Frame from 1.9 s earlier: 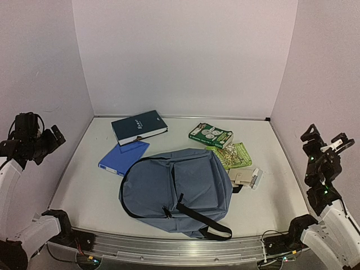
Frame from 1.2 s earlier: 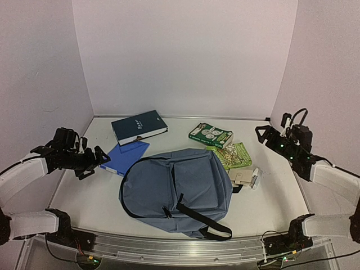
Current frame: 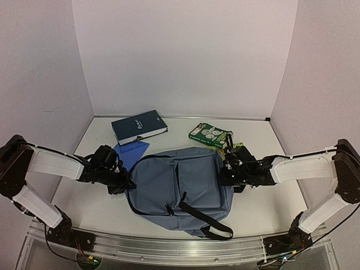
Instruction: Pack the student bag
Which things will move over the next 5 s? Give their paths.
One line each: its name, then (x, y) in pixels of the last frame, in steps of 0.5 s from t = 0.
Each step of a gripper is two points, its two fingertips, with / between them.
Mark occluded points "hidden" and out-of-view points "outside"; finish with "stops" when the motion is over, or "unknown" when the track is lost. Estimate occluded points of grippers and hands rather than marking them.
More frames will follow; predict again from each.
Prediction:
grey-blue backpack: (180, 188) (173, 153) (172, 153) (172, 159) (168, 167) (166, 167) (167, 169) (169, 170) stops
left gripper: (136, 186)/(134, 188) (129, 149)/(128, 152) (131, 147)/(131, 149) (133, 152)/(133, 154) (137, 159)/(128, 165) (147, 164)/(145, 167) (155, 169)/(153, 172) (163, 174)/(161, 176) (166, 179)/(163, 182) (163, 186)/(159, 190) (163, 189)/(161, 192)
right gripper: (219, 176)/(220, 179) (229, 145)/(233, 159) (206, 148)/(213, 162) (172, 165)/(180, 176) (164, 175)/(169, 183) (167, 179)/(169, 182) (170, 178)/(171, 181) (172, 177)/(173, 180) stops

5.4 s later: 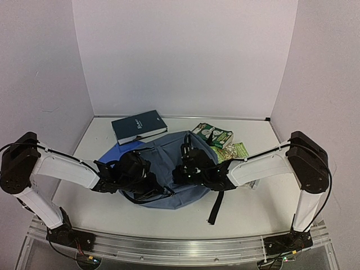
left gripper: (165, 191)/(163, 193) (151, 190)/(149, 193) (158, 187)/(156, 189) (160, 186)/(157, 189) (159, 187)/(157, 189) (160, 186)/(158, 189) (162, 185)/(160, 188) (172, 180)/(169, 183) (171, 183)/(169, 186) (169, 188)/(167, 190) (169, 185)/(167, 187)
right gripper: (173, 176)/(174, 179) (173, 176)/(174, 180) (166, 171)/(172, 181) (164, 183)/(173, 191) (163, 191)/(173, 201) (164, 195)/(174, 205) (169, 194)/(177, 206) (169, 195)/(177, 205) (168, 194)/(176, 205) (168, 194)/(176, 205) (173, 193)/(178, 202)

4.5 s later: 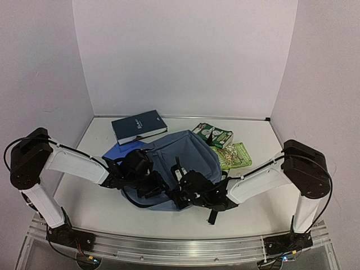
left gripper: (169, 188)/(166, 191) (169, 184)/(167, 187) (169, 181)/(167, 184) (172, 182)/(170, 185) (175, 184)/(173, 186) (178, 185)/(177, 187) (180, 186)/(178, 188) (180, 186)/(179, 188) (180, 186)/(178, 188) (173, 188)/(171, 190) (162, 189)/(160, 192)
right gripper: (168, 194)/(176, 205) (173, 193)/(178, 201) (178, 192)/(181, 197) (178, 191)/(180, 196) (177, 191)/(180, 196) (177, 191)/(180, 195) (178, 191)/(180, 194) (179, 191)/(181, 195) (179, 191)/(182, 195) (184, 188)/(186, 191) (192, 184)/(193, 187)

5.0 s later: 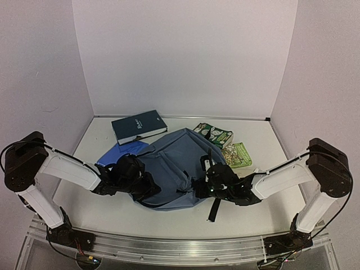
grey-blue backpack: (177, 170) (176, 171) (174, 169) (171, 167) (169, 165) (167, 162) (165, 160) (165, 159) (166, 159) (167, 160) (166, 162)
bright blue binder: (124, 157) (124, 157) (123, 156) (121, 156) (120, 155) (119, 154) stops
left gripper: (161, 189)/(159, 192) (182, 181)/(180, 184) (183, 178)/(182, 181) (181, 176)/(179, 179) (178, 174)/(176, 177) (175, 173)/(174, 176) (173, 171)/(171, 174) (169, 175)/(168, 177) (165, 182)/(164, 185) (168, 184)/(166, 187) (176, 182)/(174, 185)
right gripper: (192, 183)/(193, 187) (189, 183)/(191, 186) (188, 181)/(189, 185) (187, 179)/(188, 182) (186, 177)/(187, 180) (185, 175)/(186, 178) (184, 173)/(185, 176) (181, 175)/(183, 178) (179, 179)/(180, 182) (180, 183)/(182, 186) (183, 184)/(184, 188)

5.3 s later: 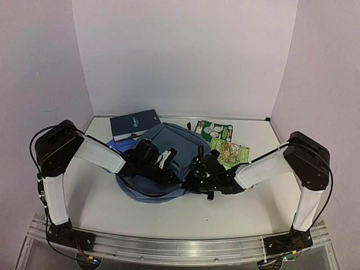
left gripper: (181, 181)/(179, 183) (180, 183)/(179, 185) (179, 186)/(178, 188) (179, 186)/(177, 188) (177, 183)/(175, 186) (164, 172)/(160, 176) (142, 169)/(132, 178) (130, 175)/(121, 185) (127, 181)/(124, 184) (127, 180)/(125, 182) (128, 177)/(127, 180)
right gripper: (182, 184)/(183, 187) (182, 184)/(183, 187) (182, 184)/(183, 187) (183, 183)/(185, 186) (183, 180)/(185, 183) (177, 174)/(181, 179) (176, 181)/(180, 185) (178, 179)/(182, 185) (177, 176)/(186, 185) (173, 178)/(179, 185) (167, 184)/(169, 187)

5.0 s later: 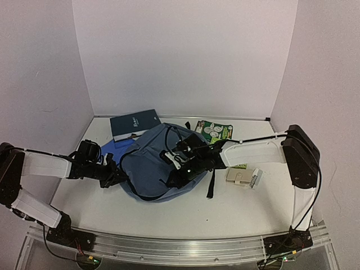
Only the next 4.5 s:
left gripper: (128, 177)/(127, 179) (132, 176)/(130, 178) (134, 170)/(131, 174) (133, 163)/(126, 169) (141, 168)/(137, 173) (146, 172)/(144, 175) (148, 174)/(146, 178) (146, 173)/(144, 176) (141, 172)/(136, 177) (131, 171)/(122, 179)
right gripper: (166, 184)/(168, 187) (153, 187)/(155, 190) (146, 188)/(147, 191) (146, 186)/(149, 189) (146, 184)/(149, 189) (145, 183)/(150, 190) (145, 183)/(150, 190) (148, 188)/(158, 196) (147, 192)/(158, 200) (142, 192)/(152, 200)

